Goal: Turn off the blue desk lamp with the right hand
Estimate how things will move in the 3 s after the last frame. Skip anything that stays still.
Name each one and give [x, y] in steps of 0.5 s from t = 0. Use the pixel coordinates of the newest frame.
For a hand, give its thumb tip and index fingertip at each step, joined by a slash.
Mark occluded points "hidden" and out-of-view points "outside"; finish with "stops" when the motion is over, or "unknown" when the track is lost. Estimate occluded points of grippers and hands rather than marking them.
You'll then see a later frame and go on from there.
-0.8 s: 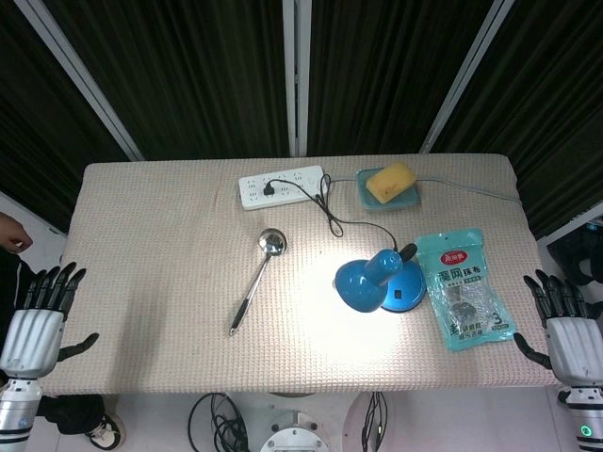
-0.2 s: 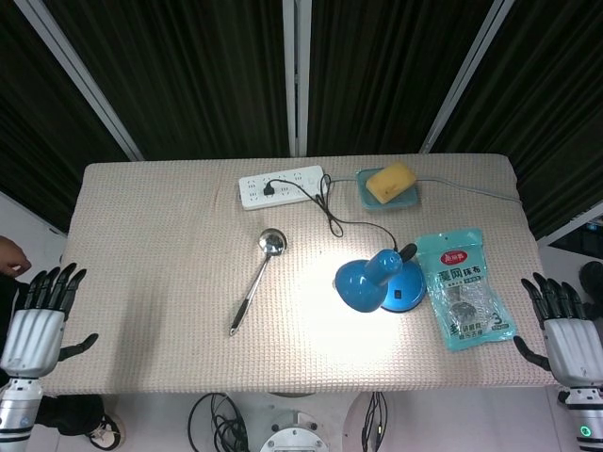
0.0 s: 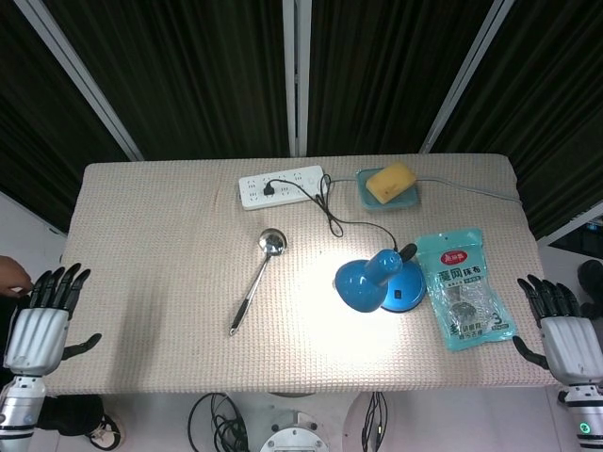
right robot hand: [514, 337]/[519, 280] [474, 331]/[465, 286] [440, 327]/[421, 290] [421, 325]/[401, 291] [417, 326]/[396, 292] [429, 321]/[410, 285] [449, 315]/[432, 277]
human hand: [17, 296]/[27, 291] [16, 276]/[24, 272] [16, 256]/[23, 251] [17, 255]/[25, 249] [13, 296]/[23, 290] [9, 281]/[18, 276] [9, 251]/[18, 245]

